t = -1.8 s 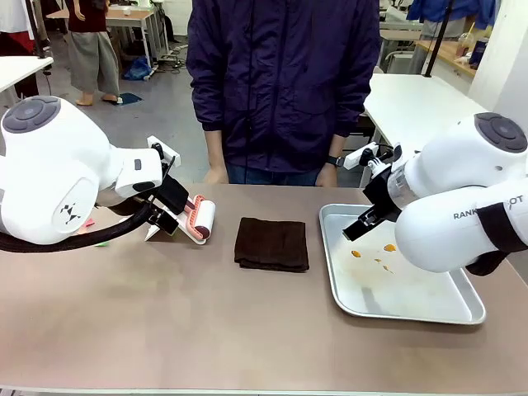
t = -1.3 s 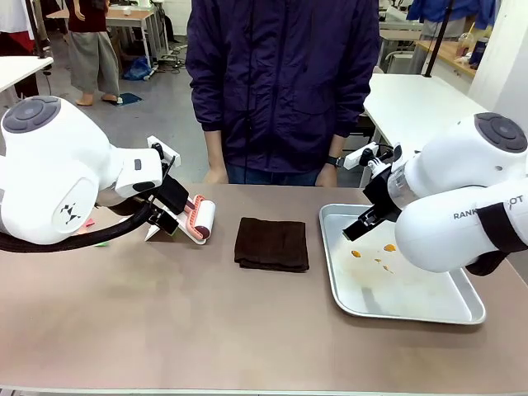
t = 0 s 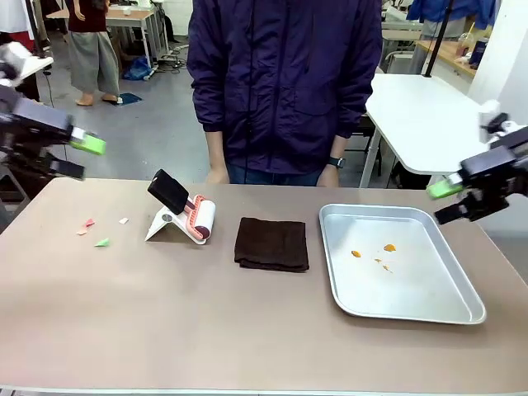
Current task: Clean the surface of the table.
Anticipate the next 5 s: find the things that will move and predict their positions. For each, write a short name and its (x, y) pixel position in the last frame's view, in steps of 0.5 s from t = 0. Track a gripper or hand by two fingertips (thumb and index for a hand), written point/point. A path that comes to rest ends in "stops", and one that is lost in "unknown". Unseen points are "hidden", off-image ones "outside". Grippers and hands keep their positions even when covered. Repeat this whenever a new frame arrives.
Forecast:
robot's left gripper: (105, 155)/(89, 176) (9, 152)/(13, 186) (11, 151)/(15, 188) (7, 150)/(12, 188) (28, 158)/(22, 194) (77, 156)/(60, 186) (123, 168)/(100, 191) (136, 176)/(114, 198) (138, 177)/(115, 199) (162, 172)/(138, 194) (181, 177)/(158, 199)
robot's right gripper: (435, 221)/(429, 196) (485, 213)/(498, 174) (507, 217)/(524, 178) (502, 218)/(519, 180) (476, 214)/(479, 179) (397, 206)/(383, 179) (354, 212)/(326, 195) (338, 229)/(309, 211) (333, 233)/(301, 217) (315, 245)/(280, 229) (307, 248)/(272, 237)

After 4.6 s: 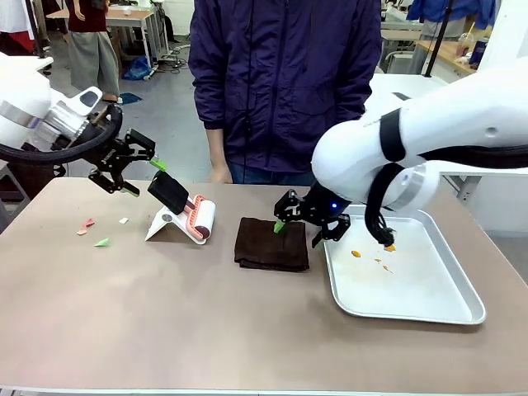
pink lint roller with black handle: (185, 207) (185, 207) (185, 207) (185, 207) (185, 207) (185, 207) (186, 206) (186, 205) (186, 203) (164, 183) (143, 164)
dark brown cloth: (271, 244) (271, 244) (271, 244) (271, 244) (271, 244) (271, 244) (271, 244) (271, 244) (270, 244) (296, 225) (322, 206)
robot's left gripper: (166, 171)/(143, 194) (183, 177)/(160, 199) (186, 176)/(163, 199) (185, 178)/(161, 200) (184, 183)/(160, 205) (176, 193)/(168, 200) (174, 196)/(172, 198) (176, 194)/(170, 199) (175, 192)/(170, 197) (170, 172)/(166, 178) (135, 157)/(134, 165)
robot's right gripper: (310, 245)/(276, 230) (308, 248)/(273, 238) (307, 243)/(272, 234) (307, 240)/(274, 231) (307, 243)/(273, 234) (293, 244)/(287, 242) (295, 243)/(283, 240) (290, 241)/(287, 241) (288, 241)/(285, 240) (273, 205)/(271, 203) (309, 174)/(309, 171)

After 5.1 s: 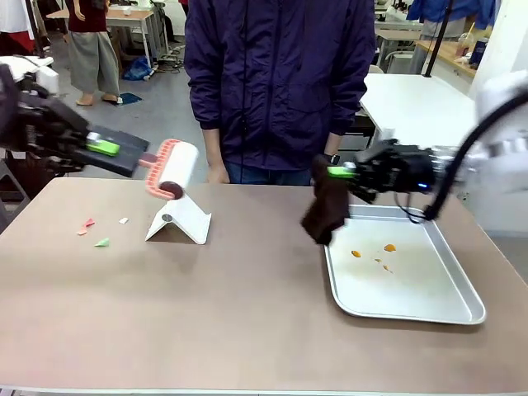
pink lint roller with black handle: (139, 160) (25, 185) (10, 186) (2, 188) stops
dark brown cloth: (327, 202) (448, 217) (484, 226) (504, 232) (502, 233) (502, 233) (502, 233) (502, 233) (483, 233) (451, 234) (437, 239)
hand on the right: (312, 185)/(318, 191) (312, 185)/(318, 191) (311, 185)/(318, 191) (311, 185)/(318, 192) (313, 183)/(320, 190) (322, 171)/(334, 181) (331, 158)/(348, 171) (339, 165)/(362, 184) (340, 168)/(366, 189) (339, 167)/(363, 188) (336, 167)/(361, 188)
robot's left gripper: (119, 153)/(118, 162) outside outside outside outside stops
robot's right gripper: (328, 177)/(328, 174) (455, 188)/(458, 184) (517, 202)/(520, 198) (524, 208)/(526, 204) (524, 208)/(526, 204) (524, 208)/(526, 204) (524, 208)/(526, 204) (524, 208)/(526, 204) (524, 208)/(526, 204) (469, 211)/(470, 208) (422, 216)/(421, 213)

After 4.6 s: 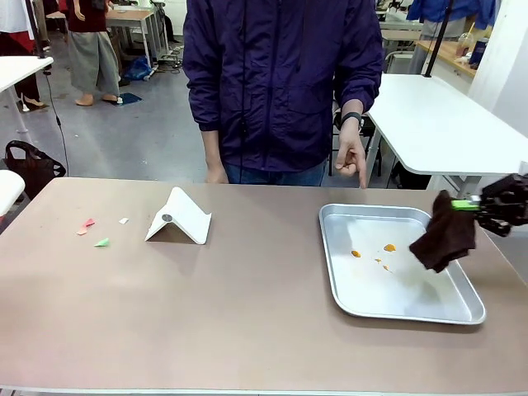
dark brown cloth: (445, 234) (435, 240) (424, 245) (414, 246) (398, 238) (377, 238) (365, 247) (359, 252) (363, 248) (371, 243) (385, 236)
hand on the left: (227, 187)/(219, 196) (226, 187)/(218, 196) (225, 187)/(216, 196) (222, 188)/(214, 196) (211, 189)/(204, 197) (210, 190)/(204, 198) (205, 202)/(198, 210) (203, 205)/(197, 213) (204, 194)/(197, 202) (212, 189)/(204, 197) (222, 188)/(214, 196)
hand on the right: (338, 167)/(363, 188) (336, 167)/(361, 188) (333, 167)/(358, 187) (329, 167)/(353, 187) (323, 164)/(348, 185) (306, 184)/(314, 190) (313, 195)/(320, 203) (314, 197)/(321, 205) (313, 186)/(319, 193) (305, 184)/(312, 191) (310, 184)/(316, 191)
robot's right gripper: (453, 211)/(453, 207) (423, 219)/(422, 217) (433, 224)/(431, 222) (408, 232)/(406, 230) (390, 222)/(388, 220) (363, 227)/(361, 225) (346, 237)/(345, 235) (339, 248)/(337, 247) (351, 241)/(349, 240) (372, 233)/(370, 231) (387, 229)/(385, 227)

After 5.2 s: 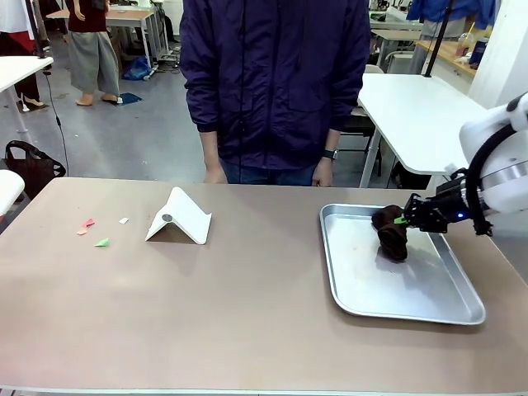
dark brown cloth: (391, 233) (405, 225) (443, 209) (513, 206) (517, 218) (507, 226) (464, 235) (427, 241) (404, 245) (381, 249) (368, 250)
hand on the right: (314, 184)/(318, 191) (318, 185)/(324, 191) stops
robot's right gripper: (398, 226)/(396, 224) (410, 209)/(409, 207) (454, 189)/(455, 186) outside outside outside (472, 216)/(473, 213) (416, 217)/(415, 214) (374, 233)/(373, 231) (358, 243)/(356, 242) (343, 248)/(341, 246)

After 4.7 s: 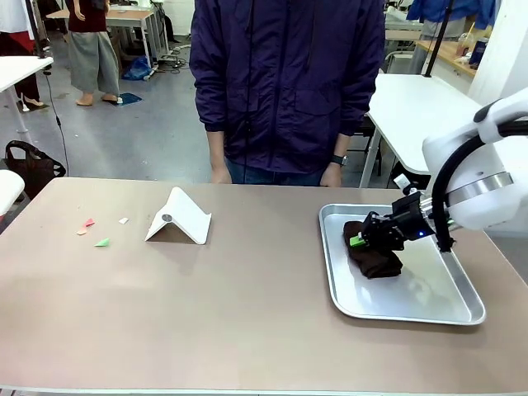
dark brown cloth: (372, 250) (365, 251) (359, 252) (380, 250) (404, 248) (428, 237) (465, 227) (500, 228) (519, 225) stops
hand on the left: (231, 187)/(224, 196) (231, 187)/(224, 196) (231, 187)/(224, 196) (230, 187)/(222, 195) (228, 186)/(220, 194) (226, 185)/(217, 192) (223, 184)/(215, 191) (220, 183)/(214, 189) (220, 182)/(214, 186) (220, 180)/(214, 184) (222, 179)/(216, 182)
hand on the right: (321, 186)/(328, 193) (320, 186)/(328, 193) (320, 186)/(328, 193) (319, 185)/(326, 192) (317, 185)/(324, 191) (313, 185)/(319, 191) (308, 185)/(314, 191) (304, 184)/(311, 190) stops
robot's right gripper: (353, 245)/(351, 244) (337, 249)/(335, 247) (341, 248)/(339, 246) (366, 242)/(364, 240) (398, 240)/(395, 238) (435, 221)/(433, 219) (470, 206)/(467, 205) outside outside stops

